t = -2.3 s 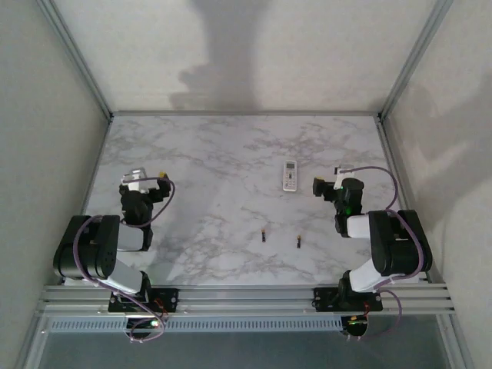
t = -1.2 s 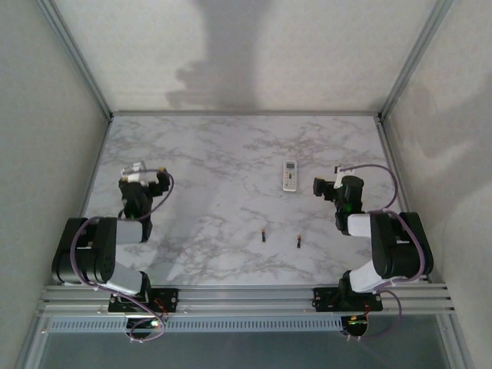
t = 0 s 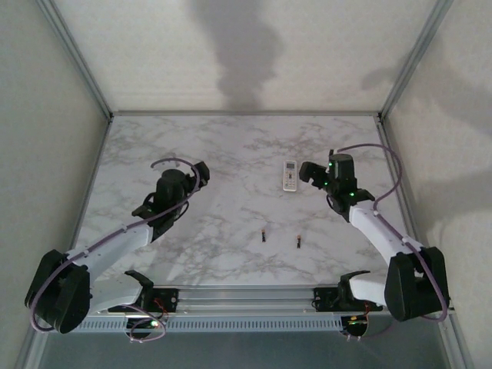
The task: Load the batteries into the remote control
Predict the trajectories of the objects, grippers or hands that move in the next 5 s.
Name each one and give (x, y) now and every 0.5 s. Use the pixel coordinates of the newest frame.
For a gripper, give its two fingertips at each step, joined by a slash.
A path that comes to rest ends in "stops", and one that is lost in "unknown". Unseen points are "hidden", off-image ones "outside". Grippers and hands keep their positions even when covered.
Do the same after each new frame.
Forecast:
white remote control: (290, 175) (290, 175) (290, 175) (290, 175) (290, 175) (290, 175) hidden hidden (281, 156) (258, 145) (245, 138)
robot's left gripper: (176, 175)/(200, 164) (183, 180)/(208, 174) (178, 180)/(203, 173) (178, 180)/(203, 173) (178, 181)/(204, 175) (178, 182)/(204, 175) (179, 182)/(205, 175) (183, 178)/(208, 172) (190, 171)/(212, 164) (208, 146)/(220, 139) (227, 142)/(231, 135)
robot's right gripper: (307, 168)/(331, 176) (290, 175)/(316, 179) (286, 178)/(311, 180) (283, 178)/(301, 179) (278, 180)/(298, 180) (279, 177)/(299, 178) (282, 183)/(297, 184) (285, 183)/(297, 184) (277, 168)/(289, 170) (253, 159)/(261, 161) (245, 152)/(249, 154)

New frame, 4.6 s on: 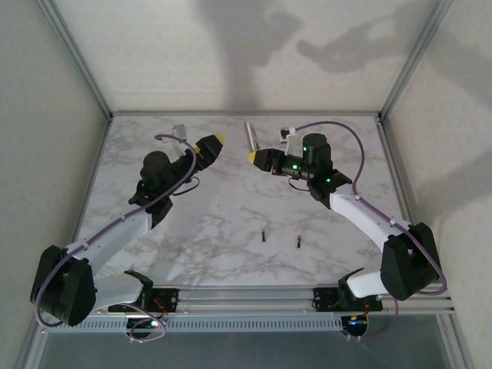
white remote control: (252, 142) (243, 137) (239, 138) (236, 140) (232, 143) (242, 171) (243, 192) stops
small battery cover: hidden hidden hidden hidden hidden (243, 177) (242, 197) (243, 196) (241, 195) stops
robot's left gripper: (212, 144)/(222, 137) (229, 140)/(232, 134) (236, 137)/(237, 132) (239, 136)/(239, 134) (233, 138)/(239, 135) (240, 170)/(252, 169) (240, 184)/(252, 187) (237, 186)/(255, 191) (221, 198)/(239, 203) (204, 188)/(226, 187) (198, 192)/(222, 185)
robot's right gripper: (251, 157)/(257, 159) (243, 154)/(246, 155) (238, 157)/(240, 158) (236, 158)/(238, 159) (243, 159)/(255, 161) (271, 174)/(294, 176) (288, 177)/(312, 181) (288, 178)/(312, 183) (278, 183)/(302, 186) (266, 181)/(281, 181) (253, 179)/(266, 179)

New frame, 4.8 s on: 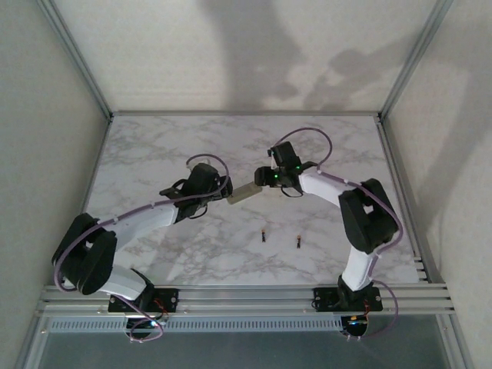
robot's left gripper: (202, 187)/(225, 182) (199, 191)/(222, 183) (208, 192)/(227, 185) (210, 179)/(228, 173) (209, 178)/(227, 171) (213, 179)/(228, 174) (220, 179)/(230, 175) (226, 180)/(234, 177) (227, 183)/(236, 181) stops
robot's right gripper: (258, 179)/(272, 179) (252, 181)/(262, 182) (253, 191)/(263, 192) (251, 195)/(264, 196) (253, 204)/(267, 203) (256, 201)/(266, 199) (257, 196)/(266, 197) (256, 192)/(264, 194) stops

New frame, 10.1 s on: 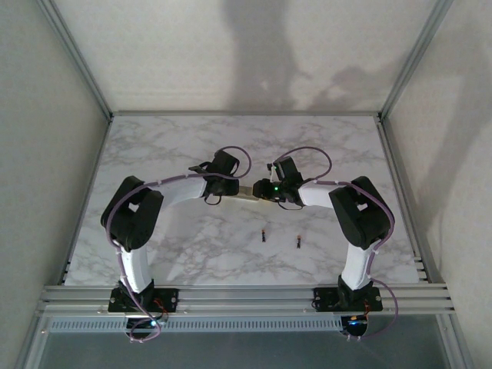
robot's left gripper: (226, 187)/(234, 187) (227, 186)/(235, 186) (228, 188)/(236, 188) (228, 187)/(236, 188) (229, 187)/(237, 188) (231, 182)/(239, 182) (232, 180)/(240, 180) (222, 174)/(231, 173) (190, 182)/(214, 175) (174, 187)/(197, 177) (174, 188)/(197, 177)
robot's right gripper: (254, 192)/(260, 194) (254, 192)/(260, 194) (254, 192)/(260, 194) (254, 192)/(260, 194) (254, 192)/(260, 194) (254, 192)/(260, 194) (253, 192)/(261, 194) (253, 191)/(262, 192) (236, 182)/(246, 179) (228, 186)/(237, 180) (227, 191)/(235, 185)

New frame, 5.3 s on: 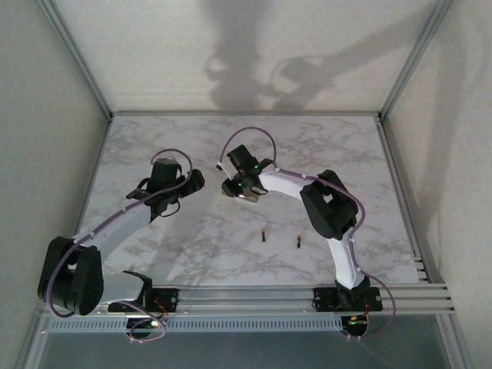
white remote control: (240, 193) (241, 193) (241, 193) (241, 193) (240, 193) (235, 196) (230, 198) stops
robot's left gripper: (174, 188)/(197, 177) (174, 188)/(197, 177) (174, 189)/(197, 179) (175, 190)/(198, 179) (176, 190)/(199, 180) (178, 190)/(201, 179) (180, 189)/(202, 179) (190, 189)/(213, 182) (211, 199)/(232, 194) (246, 216)/(264, 214) (255, 226)/(267, 227)
robot's right gripper: (227, 190)/(232, 185) (233, 184)/(235, 182) (233, 185)/(238, 181) (237, 183)/(247, 178) (236, 192)/(248, 187) (230, 201)/(242, 196) (227, 206)/(240, 201) (245, 199)/(257, 196) (270, 208)/(283, 207) (290, 205)/(312, 208) (292, 206)/(319, 211)

